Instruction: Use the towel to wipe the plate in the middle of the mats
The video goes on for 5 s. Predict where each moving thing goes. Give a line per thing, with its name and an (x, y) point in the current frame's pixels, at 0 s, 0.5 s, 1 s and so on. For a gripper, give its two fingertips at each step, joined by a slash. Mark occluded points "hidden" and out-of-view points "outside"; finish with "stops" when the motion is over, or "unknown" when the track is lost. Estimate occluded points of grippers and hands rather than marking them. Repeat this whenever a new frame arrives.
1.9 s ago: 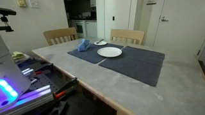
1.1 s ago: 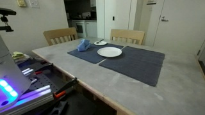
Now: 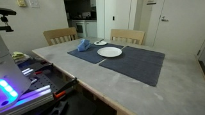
gripper: outside (93, 4)/(84, 6) (92, 12)/(84, 12) (91, 18)/(83, 18) (90, 20)/(82, 21) (87, 31)/(79, 30) (87, 35)/(79, 34) (87, 36)/(79, 35) (87, 41)/(79, 40) (87, 43)/(80, 42) (88, 44)/(81, 42)

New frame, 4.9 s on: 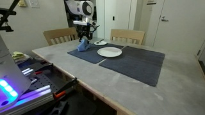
blue towel: (84, 46) (84, 45) (84, 45) (85, 44) (88, 40) (92, 36) (98, 29) (101, 24) (104, 27) (106, 36) (107, 42)
gripper: (88, 44)/(81, 42) (87, 45)/(82, 44) (85, 44)/(84, 44) (87, 42)/(87, 42) (91, 36)/(90, 36) (95, 28)/(94, 28) (99, 19)/(99, 19) (104, 12)/(103, 13) (108, 16)/(108, 16) (110, 28)/(109, 28) (106, 37)/(106, 37)

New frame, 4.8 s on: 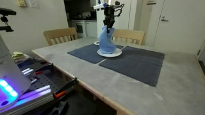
blue towel: (107, 41) (107, 43) (107, 45) (107, 46) (107, 46) (107, 46) (108, 46) (110, 47) (114, 48) (117, 48) (117, 47)
gripper: (108, 33)/(108, 33) (105, 41)/(105, 41) (107, 42)/(107, 42) (107, 42)/(106, 42) (107, 42)/(106, 42) (107, 42)/(107, 42) (110, 42)/(109, 42) (113, 45)/(112, 45) (118, 48)/(118, 48) (121, 47)/(121, 47) (121, 45)/(121, 45)

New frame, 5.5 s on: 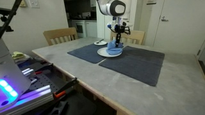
blue towel: (114, 48) (111, 50) (105, 51) (102, 50) (105, 49) (111, 49) (111, 49) (106, 50) (103, 49) (109, 49) (113, 50)
gripper: (117, 47)/(117, 47) (113, 51)/(113, 51) (107, 53)/(108, 52) (103, 52)/(103, 52) (108, 46)/(108, 46) (116, 46)/(116, 46) (121, 51)/(121, 51) (109, 51)/(109, 51) (106, 49)/(106, 49) (114, 47)/(114, 47) (119, 49)/(119, 49)

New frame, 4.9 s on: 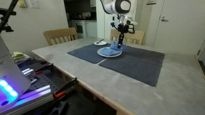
blue towel: (113, 49) (111, 51) (105, 49) (102, 44) (99, 39) (95, 36) (89, 37) (84, 37) (83, 39) (82, 42) (83, 44)
gripper: (119, 48)/(119, 48) (115, 52)/(115, 52) (109, 50)/(109, 50) (109, 41)/(109, 41) (104, 31)/(103, 31) (97, 27)/(97, 27) (89, 28)/(88, 28) (84, 28)/(83, 27) (84, 32)/(83, 31) (85, 40)/(84, 39) (86, 44)/(86, 44)

